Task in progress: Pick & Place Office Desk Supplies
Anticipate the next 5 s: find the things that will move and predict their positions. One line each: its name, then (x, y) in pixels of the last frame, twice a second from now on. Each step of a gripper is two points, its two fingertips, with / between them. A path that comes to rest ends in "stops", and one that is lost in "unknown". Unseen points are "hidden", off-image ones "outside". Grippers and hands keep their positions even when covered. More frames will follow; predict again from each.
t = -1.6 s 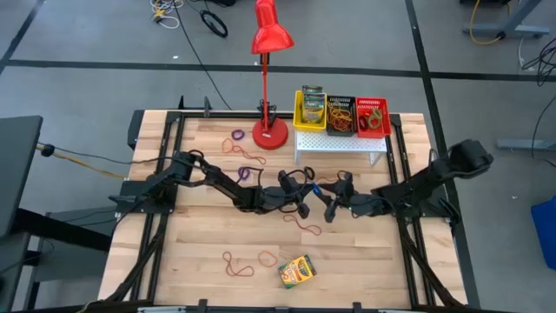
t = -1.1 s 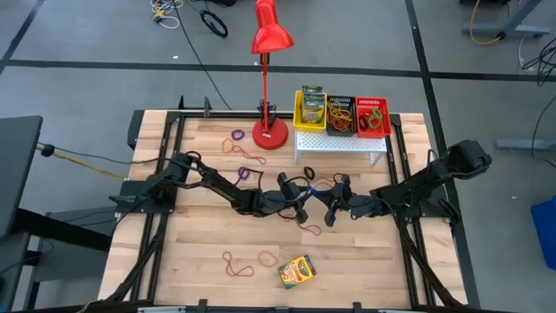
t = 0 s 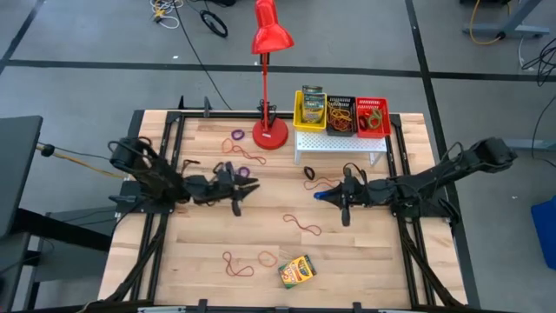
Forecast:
blue hair tie: (320, 196) hidden hidden hidden hidden hidden (380, 128) stops
robot's left gripper: (259, 180)/(260, 185) (249, 166)/(250, 169) (249, 166)/(250, 169) (249, 166)/(250, 169) (249, 166)/(250, 169) (249, 166)/(251, 169) (256, 177)/(257, 180) (268, 209)/(268, 210) (252, 243)/(253, 246) (238, 270)/(239, 280) (231, 270)/(232, 275)
robot's right gripper: (319, 196)/(319, 194) (329, 152)/(330, 150) (369, 105)/(371, 104) (377, 120)/(379, 119) (377, 122)/(382, 118) (380, 122)/(382, 120) (342, 162)/(342, 162) (326, 198)/(326, 197) (322, 202)/(323, 202) stops

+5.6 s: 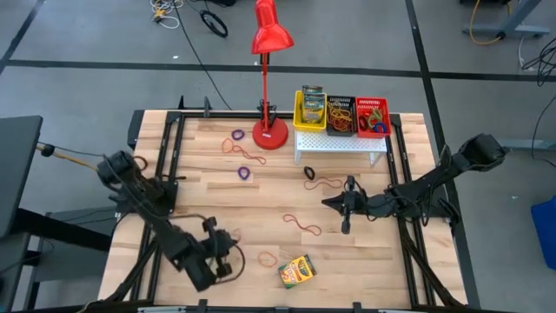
red rubber band: (233, 238) (268, 217) (290, 216) (301, 212) (308, 196) (318, 172) (327, 147) (337, 116) (335, 116) (336, 115) (340, 114)
robot's left gripper: (237, 241)/(237, 241) (268, 218)/(268, 218) (294, 207)/(294, 207) (299, 214)/(299, 214) (299, 215)/(299, 215) (287, 202)/(286, 209) (276, 195)/(276, 201) stops
robot's right gripper: (321, 202)/(322, 202) (321, 202)/(321, 202) (318, 206)/(319, 201) (303, 215)/(304, 203) (297, 210)/(297, 207) (302, 201)/(302, 201) (326, 148)/(326, 148) (346, 104)/(346, 104) (340, 107)/(340, 107) (344, 110)/(346, 100) (347, 102)/(354, 93)

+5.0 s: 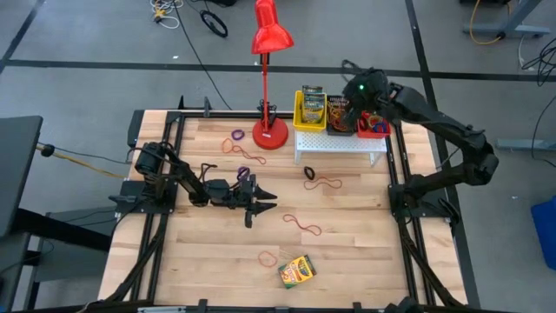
robot's left gripper: (277, 198)/(277, 204) (277, 198)/(277, 204) (277, 198)/(277, 204) (277, 198)/(277, 204) (277, 199)/(277, 206) (277, 197)/(277, 203) (267, 177)/(267, 177) (246, 177)/(248, 180) (234, 164)/(240, 169) (237, 167)/(240, 171) (246, 168)/(246, 168)
robot's right gripper: (347, 102)/(354, 93) (343, 108)/(352, 100) (342, 112)/(354, 102) (341, 111)/(352, 109) (344, 110)/(354, 108) (344, 110)/(348, 108) (338, 144)/(338, 143) (332, 181)/(332, 181) (333, 197)/(333, 197) stops

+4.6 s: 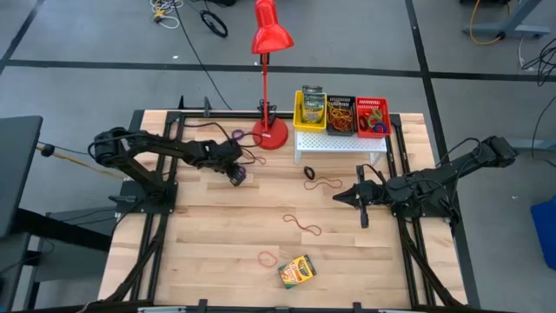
purple hair tie: (241, 172) (258, 172) (281, 192) (293, 198) (301, 203) (299, 203) (298, 203) (303, 199) (329, 169) (367, 119) (370, 114)
robot's left gripper: (237, 169)/(239, 171) (253, 171)/(253, 171) (277, 190)/(277, 190) (295, 200)/(296, 201) (296, 199)/(296, 199) (296, 202)/(296, 203) (292, 199)/(294, 205) (271, 195)/(273, 204) (268, 194)/(268, 195) (275, 184)/(275, 185) (275, 187)/(275, 188)
robot's right gripper: (333, 198)/(333, 198) (329, 196)/(329, 196) (318, 201)/(318, 201) (312, 201)/(313, 197) (309, 204)/(311, 195) (300, 206)/(302, 197) (301, 205)/(301, 204) (304, 201)/(304, 200) (331, 172)/(331, 171) (372, 116)/(372, 115) (372, 116)/(373, 116)

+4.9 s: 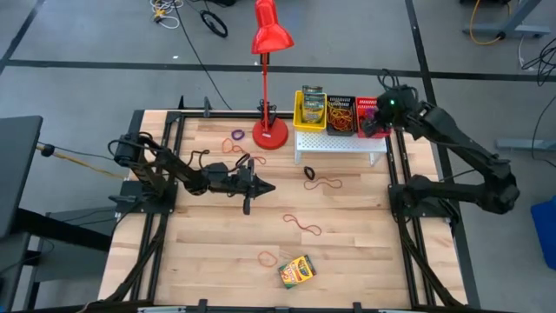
robot's left gripper: (275, 187)/(275, 188) (275, 188)/(275, 188) (275, 185)/(275, 187) (274, 197)/(274, 198) (281, 209)/(281, 211) (282, 210)/(283, 213) (292, 207)/(293, 214) (289, 205)/(291, 214) (294, 211)/(295, 221) (291, 213)/(292, 222) (289, 217)/(289, 218)
robot's right gripper: (374, 114)/(374, 113) (369, 120)/(371, 119) (373, 116)/(383, 111) (361, 133)/(361, 132) (337, 169)/(337, 169) (336, 194)/(336, 193) stops

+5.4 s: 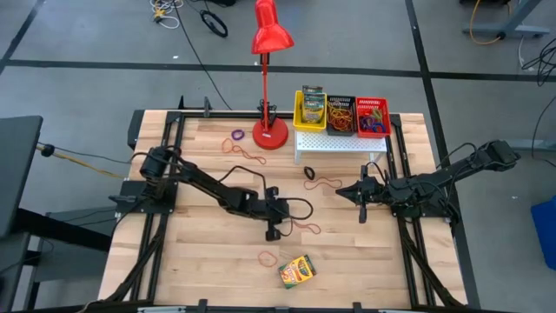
red rubber band: (301, 224) (301, 224) (301, 224) (301, 224) (301, 224) (301, 224) (301, 224) (301, 224) (300, 224) (303, 216) (319, 177)
robot's right gripper: (336, 192)/(336, 191) (336, 194)/(336, 194) (333, 198)/(333, 197) (325, 209)/(325, 207) (311, 226)/(311, 217) (309, 229)/(310, 219) (300, 233)/(301, 224) (300, 228)/(300, 224) (299, 226)/(299, 225) (300, 224)/(300, 223) (305, 210)/(305, 210)

